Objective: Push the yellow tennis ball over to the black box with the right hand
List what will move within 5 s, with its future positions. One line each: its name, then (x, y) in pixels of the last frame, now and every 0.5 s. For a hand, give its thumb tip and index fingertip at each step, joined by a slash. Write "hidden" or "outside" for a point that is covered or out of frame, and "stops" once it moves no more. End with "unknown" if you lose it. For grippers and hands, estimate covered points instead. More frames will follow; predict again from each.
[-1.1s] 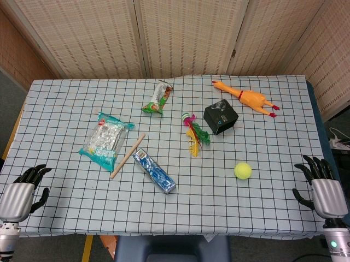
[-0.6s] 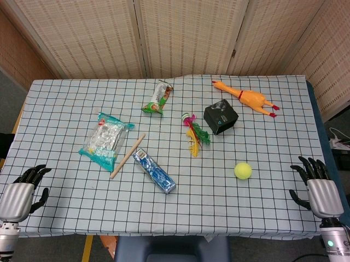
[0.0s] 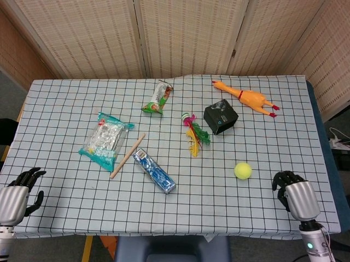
yellow tennis ball: (243, 171) (243, 171) (243, 171) (243, 171) (241, 163) (239, 155) (236, 149) (234, 145) (233, 142) (232, 137) (231, 133)
right robot hand: (279, 194)/(274, 189) (262, 198)/(259, 193) (249, 199)/(246, 196) (243, 193)/(241, 190) (240, 185)/(238, 182) (240, 177)/(238, 173) (239, 170)/(237, 167) (234, 167)/(233, 163) (233, 162)/(231, 159) (234, 157)/(232, 153) (235, 151)/(233, 147)

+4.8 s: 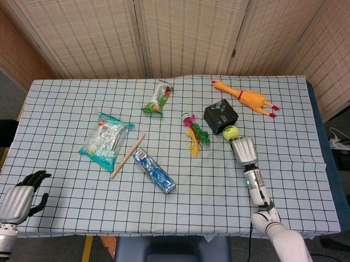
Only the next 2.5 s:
right robot hand: (234, 151)/(232, 147) (237, 151)/(236, 146) (233, 148)/(230, 142) (229, 152)/(225, 127) (229, 154)/(226, 126) (231, 158)/(233, 152)

